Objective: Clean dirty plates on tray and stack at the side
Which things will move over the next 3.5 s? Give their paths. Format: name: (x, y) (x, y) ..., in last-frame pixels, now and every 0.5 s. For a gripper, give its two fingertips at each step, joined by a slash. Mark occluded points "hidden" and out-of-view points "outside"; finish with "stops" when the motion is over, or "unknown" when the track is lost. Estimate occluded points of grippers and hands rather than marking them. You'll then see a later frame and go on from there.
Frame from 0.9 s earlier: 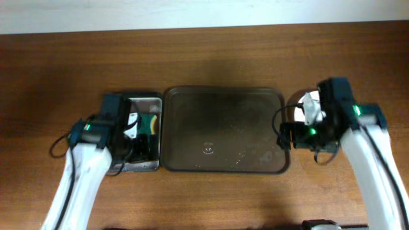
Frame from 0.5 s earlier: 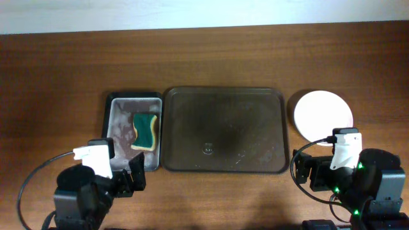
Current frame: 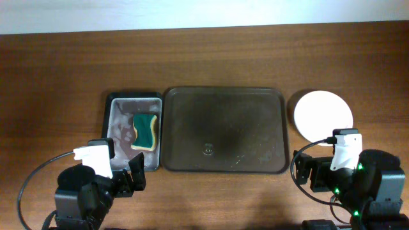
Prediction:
robot's left gripper: (105, 158)/(142, 155) (105, 158)/(142, 155) (105, 158)/(142, 155) (105, 158)/(142, 155) (108, 157)/(142, 154) (112, 146)/(146, 146) stops
robot's right gripper: (295, 153)/(332, 151) (293, 141)/(330, 135) (283, 141)/(316, 137) stops

